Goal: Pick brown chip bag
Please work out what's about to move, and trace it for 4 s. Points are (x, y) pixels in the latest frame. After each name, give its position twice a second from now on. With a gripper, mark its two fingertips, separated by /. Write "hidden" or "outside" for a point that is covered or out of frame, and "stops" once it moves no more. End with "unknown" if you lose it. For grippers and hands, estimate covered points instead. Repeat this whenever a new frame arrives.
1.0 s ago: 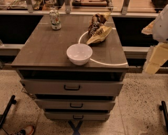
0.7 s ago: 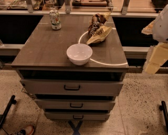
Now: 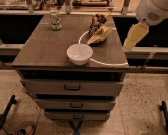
brown chip bag: (99, 28) (99, 28) (99, 28) (99, 28) (99, 28) (99, 28) (99, 28) (102, 25) (107, 15)
robot gripper: (124, 51)/(133, 11) (108, 31)/(120, 1) (101, 21)/(113, 1) (96, 19)/(109, 3) (91, 23)/(106, 8) (90, 31)/(102, 16) (91, 35)/(100, 21) (99, 28)/(103, 21) (106, 16)/(109, 11)

